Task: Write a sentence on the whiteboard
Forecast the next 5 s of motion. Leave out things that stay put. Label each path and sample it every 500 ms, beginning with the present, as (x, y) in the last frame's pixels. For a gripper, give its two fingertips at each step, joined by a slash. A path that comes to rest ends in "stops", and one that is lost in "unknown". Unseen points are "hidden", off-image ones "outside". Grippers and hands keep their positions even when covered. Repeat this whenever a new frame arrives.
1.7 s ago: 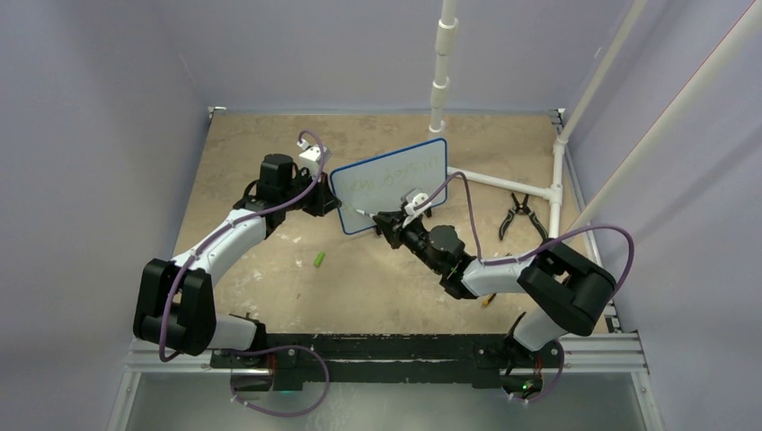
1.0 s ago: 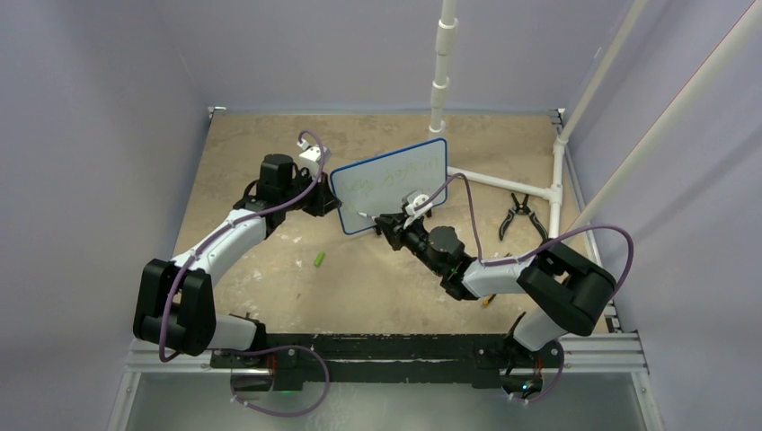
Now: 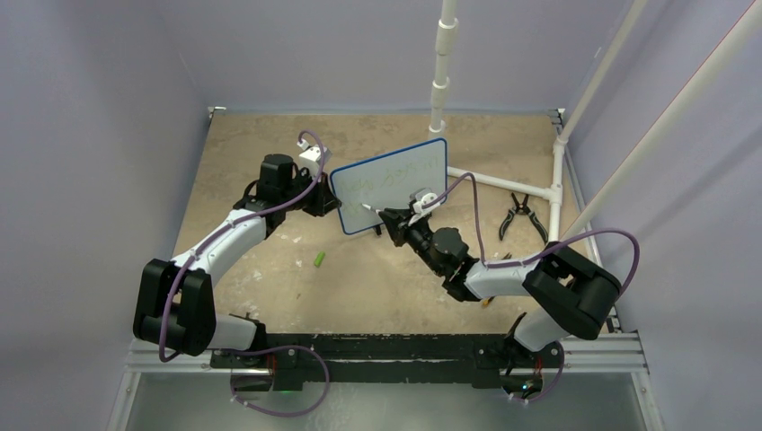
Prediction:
white marker pen: (379, 213) (382, 219) (385, 218) (382, 215) (383, 212) (384, 210) (382, 214) (383, 217) (387, 218) (392, 218) (397, 213)
robot's right gripper: (381, 210)/(383, 209) (384, 218)/(386, 217) (387, 215)/(389, 214) (383, 212)/(385, 211) (388, 209)/(390, 208) (388, 206)/(390, 205) (384, 210)/(386, 209) (385, 214)/(387, 213) (389, 215)/(391, 214) (396, 213)/(398, 212) (404, 209)/(406, 208)

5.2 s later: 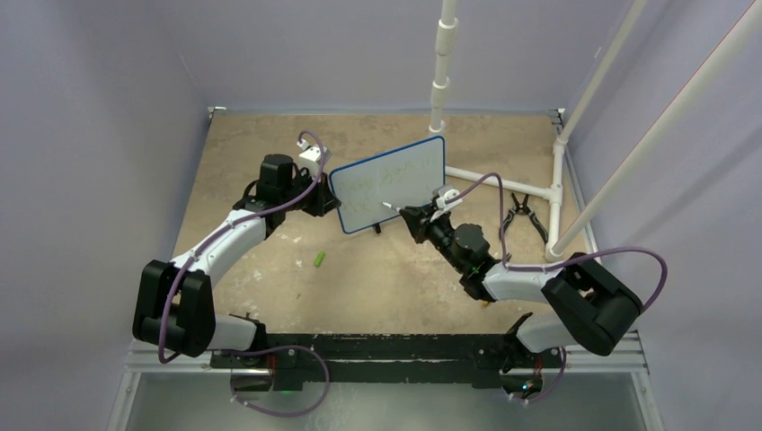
white marker pen: (399, 211) (399, 209) (399, 208) (399, 208) (399, 207) (402, 201) (405, 201) (407, 200) (408, 202) (411, 207) (415, 202)
robot's right gripper: (402, 208)/(404, 207) (399, 201)/(401, 200) (401, 204)/(403, 203) (401, 204)/(403, 203) (402, 203)/(404, 202) (405, 198)/(407, 197) (409, 204)/(411, 203) (409, 198)/(411, 197) (411, 198)/(413, 197) (413, 204)/(415, 204) (418, 199)/(420, 199)

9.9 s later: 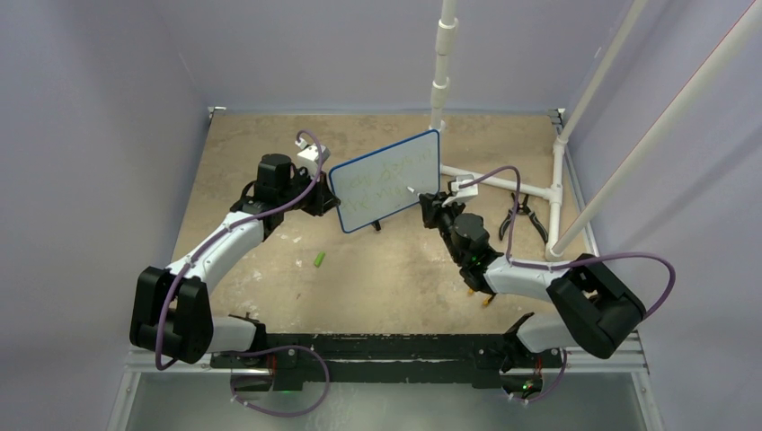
white marker pen: (421, 196) (420, 193) (418, 194) (419, 195) (422, 196) (422, 193) (422, 190) (424, 188) (423, 188) (419, 187) (431, 183)
robot's left gripper: (338, 200)/(339, 200) (337, 200)/(339, 200) (337, 200)/(339, 200) (337, 200)/(339, 200) (337, 200)/(339, 200) (337, 200)/(339, 200) (337, 200)/(339, 200) (337, 200)/(339, 200) (337, 200)/(339, 200) (337, 200)/(339, 200) (322, 194)/(343, 203)
robot's right gripper: (422, 193)/(424, 193) (422, 190)/(424, 189) (419, 191)/(421, 191) (421, 192)/(423, 192) (426, 193)/(428, 192) (424, 191)/(426, 191) (423, 189)/(426, 188) (425, 191)/(427, 191) (425, 185)/(428, 184) (420, 183)/(422, 183) (433, 181)/(435, 180)

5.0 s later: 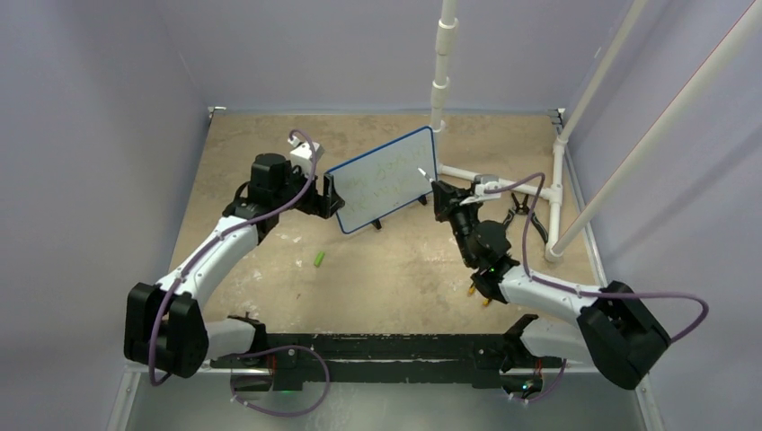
white marker pen: (432, 182) (449, 186) (453, 191) (451, 199) (434, 212) (429, 200) (430, 198) (429, 198) (428, 199) (427, 199) (429, 192)
robot's left gripper: (320, 191)/(343, 201) (342, 127)/(367, 144) (374, 160)/(382, 167) (379, 167)/(385, 174) (376, 170)/(382, 179) (376, 160)/(389, 176) (381, 169)/(383, 171) stops
robot's right gripper: (435, 180)/(437, 180) (454, 184)/(456, 184) (457, 192)/(459, 191) (455, 197)/(458, 197) (435, 208)/(437, 208) (430, 197)/(432, 197) (431, 194)/(434, 193) (429, 194)/(432, 193) (427, 190)/(430, 190) (428, 194)/(431, 193) (430, 185)/(433, 184)

